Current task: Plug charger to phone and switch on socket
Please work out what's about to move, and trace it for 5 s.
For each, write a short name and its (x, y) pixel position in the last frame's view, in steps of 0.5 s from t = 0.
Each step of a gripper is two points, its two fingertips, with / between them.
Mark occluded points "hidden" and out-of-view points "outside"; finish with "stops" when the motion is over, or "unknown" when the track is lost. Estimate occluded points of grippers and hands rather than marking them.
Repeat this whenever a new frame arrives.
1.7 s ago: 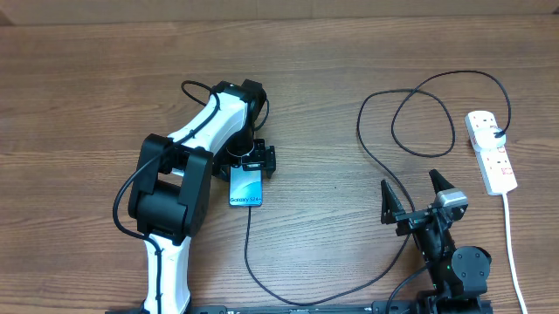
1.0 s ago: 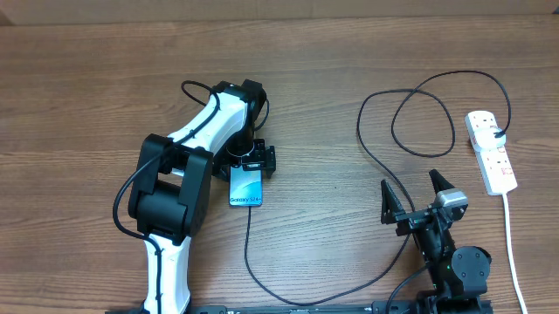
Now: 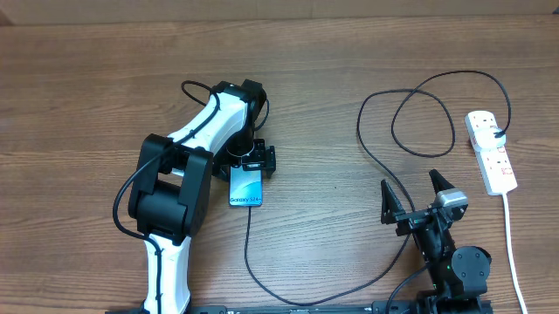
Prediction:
blue Galaxy phone: (245, 173) (246, 173) (246, 173) (246, 173) (246, 166) (245, 160) (247, 159) (253, 157) (259, 156) (267, 154) (277, 152)
robot's left gripper: (228, 180)/(266, 176) (228, 180)/(266, 176) (230, 179)/(263, 177) (232, 179)/(260, 177) (231, 178)/(258, 176) (232, 162)/(259, 159) (231, 165)/(258, 162) (230, 166)/(258, 162) (246, 161)/(272, 158) (257, 160)/(281, 154) (268, 159)/(289, 152)

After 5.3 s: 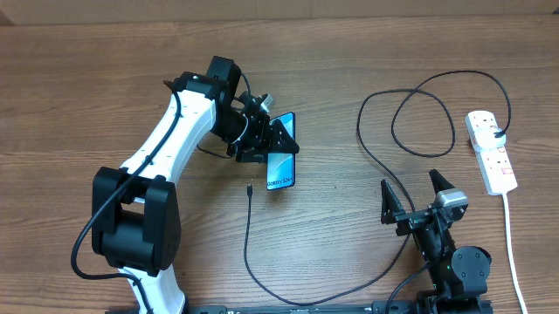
blue Galaxy phone: (281, 151) (286, 150) (288, 144) (283, 142) (279, 140) (279, 140) (279, 140) (279, 140) (279, 140) (277, 138) (276, 135)
robot's left gripper: (272, 158)/(293, 151) (278, 156)/(297, 149) (281, 151)/(296, 142) (280, 138)/(283, 122) (279, 154)/(281, 128) (279, 153)/(281, 122) (279, 154)/(282, 120) (279, 155)/(282, 120) (279, 155)/(282, 120) (271, 164)/(282, 135) (251, 155)/(270, 138)
robot's right gripper: (385, 180)/(429, 170) (385, 181)/(429, 171) (368, 196)/(401, 182) (378, 172)/(418, 170) (365, 180)/(403, 189) (360, 183)/(397, 195) (362, 184)/(399, 195) (362, 184)/(400, 195) (362, 184)/(400, 195) (357, 179)/(393, 191) (353, 170)/(387, 181)

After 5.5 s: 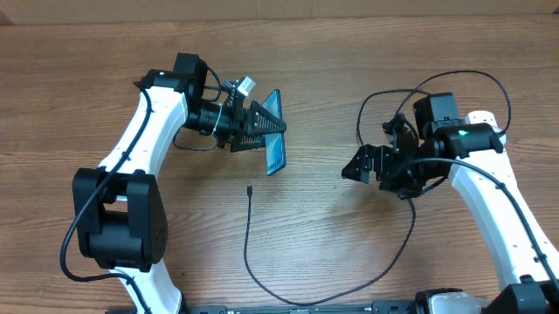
blue Galaxy phone: (274, 132) (239, 119) (211, 109) (211, 111) (211, 113) (211, 113) (211, 119) stops
robot's left gripper: (269, 140)/(281, 128) (237, 120)/(241, 104) (212, 120)/(214, 102) (211, 123)/(215, 105) (211, 123)/(215, 106) (211, 125)/(215, 107) (210, 130)/(215, 112) stops
robot's right gripper: (345, 176)/(379, 185) (291, 193)/(328, 192) (245, 197)/(274, 192) (244, 199)/(265, 194) (244, 192)/(257, 190) (256, 191)/(256, 191) (294, 187)/(294, 187) (344, 174)/(344, 174) (342, 176)/(351, 178) (343, 181)/(348, 182) (343, 180)/(348, 182)

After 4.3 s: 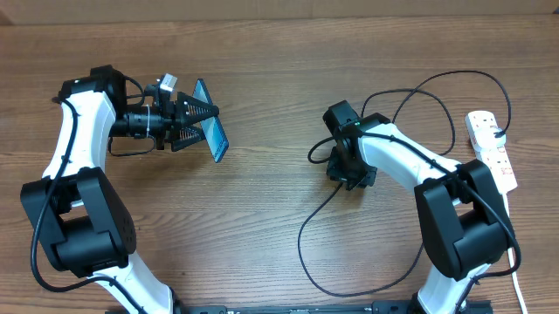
blue Galaxy phone: (211, 120) (211, 120) (214, 126) (222, 139) (232, 152) (243, 162) (235, 163) stops
black charger cable plug: hidden hidden hidden hidden (308, 201) (295, 204) (322, 199) hidden hidden hidden hidden
robot's left gripper: (209, 132)/(215, 114) (209, 132)/(215, 114) (208, 133)/(215, 116) (204, 152)/(217, 131) (228, 165)/(246, 145) (235, 172)/(256, 154) (225, 172)/(248, 157) stops
robot's right gripper: (341, 179)/(354, 182) (342, 181)/(347, 183) (346, 182)/(346, 182) (320, 187)/(320, 187) (312, 213)/(312, 213) (292, 213)/(292, 213) (337, 197)/(337, 197) (335, 192)/(349, 192) (339, 189)/(354, 192) (343, 189)/(347, 190) (341, 190)/(347, 192)

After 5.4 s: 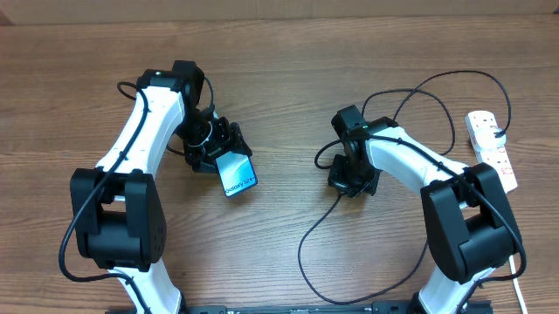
blue Galaxy phone: (232, 163) (249, 148) (257, 149) (258, 150) (246, 155) (249, 159) stops
black charger cable plug: hidden (308, 202) (298, 206) (290, 209) hidden hidden hidden hidden hidden hidden hidden
robot's left gripper: (222, 170)/(246, 157) (243, 155)/(263, 145) (265, 150)/(281, 139) (253, 158)/(272, 148) (231, 162)/(257, 154) (236, 166)/(262, 159) stops
robot's right gripper: (343, 190)/(343, 190) (306, 205)/(306, 205) (280, 215)/(280, 215) (314, 210)/(314, 210) (366, 180)/(366, 180) (354, 174)/(393, 183) (366, 170)/(380, 175) (357, 179)/(392, 194) (369, 181)/(376, 185) (370, 180)/(371, 181) (366, 177)/(369, 178)

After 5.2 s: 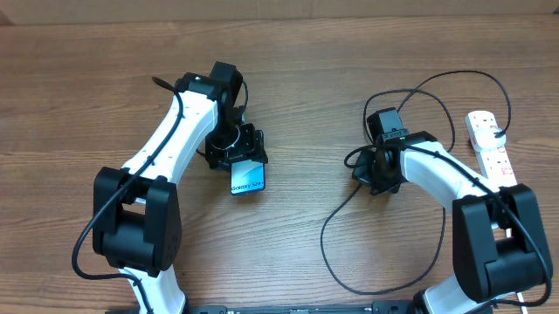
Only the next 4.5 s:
blue Galaxy phone: (247, 162) (261, 154) (269, 151) (268, 155) (270, 157) (275, 156) (277, 154) (279, 153) (281, 150) (286, 150)
black charger cable plug: hidden hidden (307, 201) (288, 203) (276, 202) (277, 198) (279, 195) (279, 192) (278, 191) (286, 189)
robot's left gripper: (235, 169)/(261, 162) (250, 157)/(272, 146) (261, 159)/(283, 148) (254, 162)/(278, 151) (259, 164)/(284, 156) (264, 162)/(288, 154) (265, 161)/(289, 153) (267, 159)/(291, 151) (271, 157)/(294, 149) (273, 156)/(297, 149)
robot's right gripper: (362, 178)/(362, 178) (325, 199)/(325, 199) (302, 217)/(302, 217) (286, 214)/(286, 214) (279, 212)/(279, 212) (280, 207)/(280, 207) (280, 203)/(280, 203) (281, 202)/(281, 202) (280, 200)/(280, 200) (288, 197)/(288, 197)

